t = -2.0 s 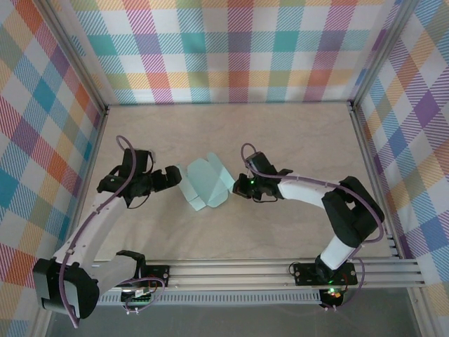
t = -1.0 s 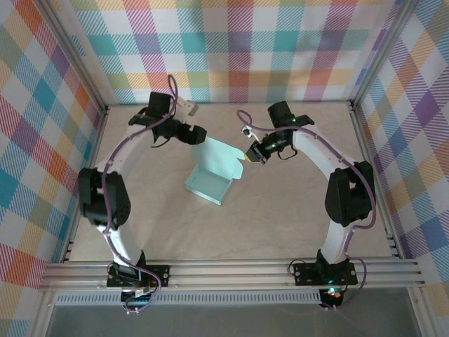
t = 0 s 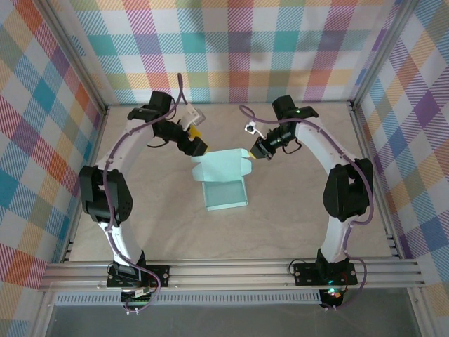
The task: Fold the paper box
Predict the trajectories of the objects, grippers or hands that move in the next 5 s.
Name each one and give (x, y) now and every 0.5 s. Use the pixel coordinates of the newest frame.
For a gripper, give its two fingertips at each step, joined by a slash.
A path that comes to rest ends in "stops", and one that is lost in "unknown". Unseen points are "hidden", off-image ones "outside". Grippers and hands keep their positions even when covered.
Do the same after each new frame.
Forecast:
light blue paper box: (223, 178) (224, 178) (224, 178) (223, 178) (224, 177) (225, 177) (226, 176) (226, 176) (225, 166) stops
robot's left gripper: (200, 136)/(208, 149) (198, 152)/(206, 163) (198, 160)/(202, 166) (197, 162)/(199, 165) (200, 164)/(200, 164) (201, 165)/(201, 165) (201, 165)/(201, 165) (202, 164)/(202, 164) (202, 155)/(202, 155) (205, 153)/(205, 153) (210, 152)/(210, 152)
robot's right gripper: (251, 154)/(251, 154) (251, 155)/(251, 155) (252, 156)/(252, 155) (252, 156)/(252, 155) (250, 158)/(254, 150) (251, 160)/(254, 152) (250, 164)/(251, 160) (250, 162)/(250, 162) (248, 155)/(248, 155) stops

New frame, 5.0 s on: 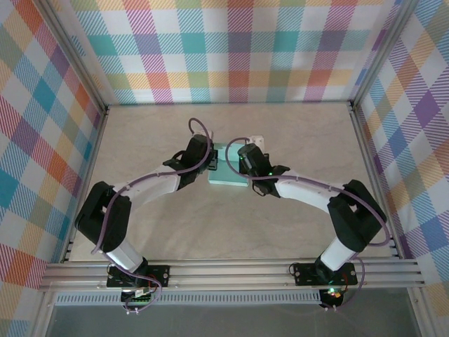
light blue paper box: (229, 166) (230, 167) (230, 170) (232, 175) (232, 173) (232, 173) (232, 172) (233, 172) (235, 173) stops
robot's left gripper: (211, 153)/(211, 153) (213, 154)/(213, 154) (213, 161)/(214, 161) (212, 170)/(212, 170) (211, 169)/(211, 169) (212, 170)/(212, 170) (200, 177)/(221, 181) (189, 169)/(214, 170) (203, 172)/(219, 168) (211, 178)/(218, 176) (211, 178)/(220, 176)
robot's right gripper: (249, 156)/(249, 156) (250, 158)/(251, 158) (250, 163)/(251, 163) (249, 170)/(249, 170) (239, 173)/(261, 171) (242, 149)/(263, 152) (235, 164)/(255, 169) (236, 169)/(257, 174) (241, 171)/(258, 177) (247, 169)/(257, 175) (247, 172)/(258, 177)

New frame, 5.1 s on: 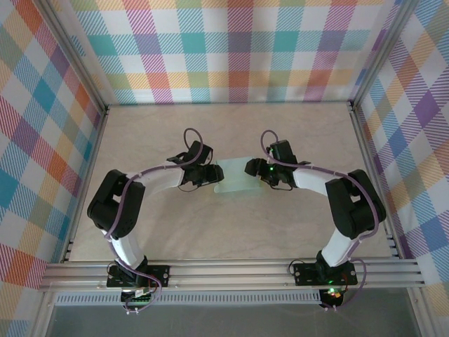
light blue paper box: (236, 176) (237, 176) (234, 175) (230, 172) (230, 170) (235, 164) (239, 160) (239, 160) (239, 160) (238, 161) (233, 170)
robot's left gripper: (210, 179)/(220, 176) (212, 176)/(218, 174) (211, 177)/(215, 175) (208, 178)/(211, 177) (205, 179)/(211, 177) (200, 165)/(222, 171) (225, 169)/(235, 188) (229, 163)/(235, 174) (230, 165)/(234, 172) (229, 167)/(233, 173) (223, 168)/(228, 175)
robot's right gripper: (247, 170)/(259, 176) (250, 168)/(263, 176) (249, 167)/(262, 176) (242, 166)/(252, 174) (242, 166)/(247, 170) (248, 161)/(252, 167) (254, 158)/(257, 164) (254, 158)/(257, 165) (254, 157)/(257, 164) (254, 157)/(258, 166) (267, 157)/(277, 167)

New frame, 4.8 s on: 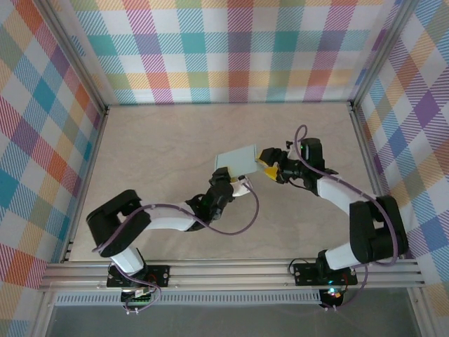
light blue paper box: (236, 163) (227, 180) (224, 196) (225, 195) (225, 195) (224, 196) (222, 198) (222, 198) (221, 195) (220, 192) (219, 190)
robot's left gripper: (227, 168)/(231, 175) (217, 179)/(221, 188) (212, 194)/(215, 203) (214, 194)/(217, 202) (214, 194)/(217, 202) (212, 191)/(217, 206) (210, 184)/(220, 200) (207, 180)/(220, 199) (201, 175)/(217, 197) (186, 168)/(207, 187) (182, 170)/(202, 180)
robot's right gripper: (258, 158)/(265, 169) (272, 164)/(287, 165) (253, 190)/(261, 178) (245, 190)/(247, 184) (242, 186)/(243, 182) (242, 183)/(242, 183) stops

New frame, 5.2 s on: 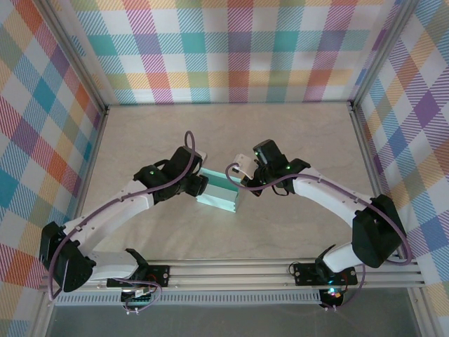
light blue paper box: (219, 190) (219, 191) (219, 191) (217, 192) (216, 189) (217, 186) (217, 183) (220, 182) (223, 181) (224, 181) (218, 185)
robot's left gripper: (187, 174)/(201, 181) (207, 192)/(208, 192) (200, 203)/(203, 204) (201, 198)/(204, 198) (204, 193)/(209, 193) (205, 190)/(212, 190) (201, 190)/(208, 190) (198, 190)/(205, 189) (194, 189)/(202, 188) (171, 163)/(195, 156) (193, 166)/(210, 162)
robot's right gripper: (242, 181)/(242, 181) (242, 181)/(242, 181) (242, 181)/(242, 181) (239, 185)/(239, 185) (234, 187)/(234, 187) (234, 184)/(234, 184) (228, 190)/(233, 181) (223, 192)/(234, 173) (233, 173)/(251, 163) (249, 172)/(267, 177) (246, 177)/(262, 186)

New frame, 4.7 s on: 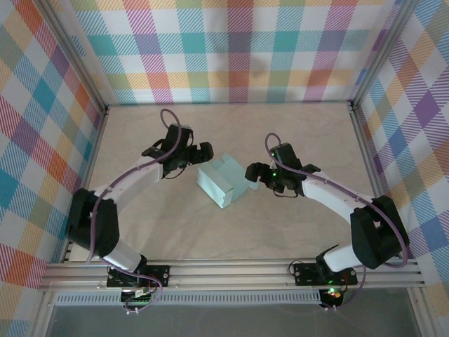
light blue paper box: (224, 181) (215, 188) (206, 194) (205, 194) (204, 194) (204, 193) (205, 182) (212, 177) (219, 178) stops
robot's left gripper: (185, 157)/(207, 151) (188, 176)/(205, 171) (169, 197)/(186, 190) (168, 198)/(186, 190) (168, 199)/(186, 190) (168, 199)/(186, 190) (165, 191)/(187, 183) (170, 169)/(192, 166) (177, 170)/(192, 172) (179, 169)/(192, 170) (187, 172)/(193, 173)
robot's right gripper: (248, 175)/(266, 182) (244, 179)/(261, 187) (242, 184)/(256, 190) (230, 187)/(237, 189) (226, 186)/(233, 188) (225, 187)/(230, 188) (228, 177)/(228, 177) (227, 162)/(227, 162) (234, 156)/(234, 156) (235, 158)/(235, 158) (234, 160)/(234, 160)

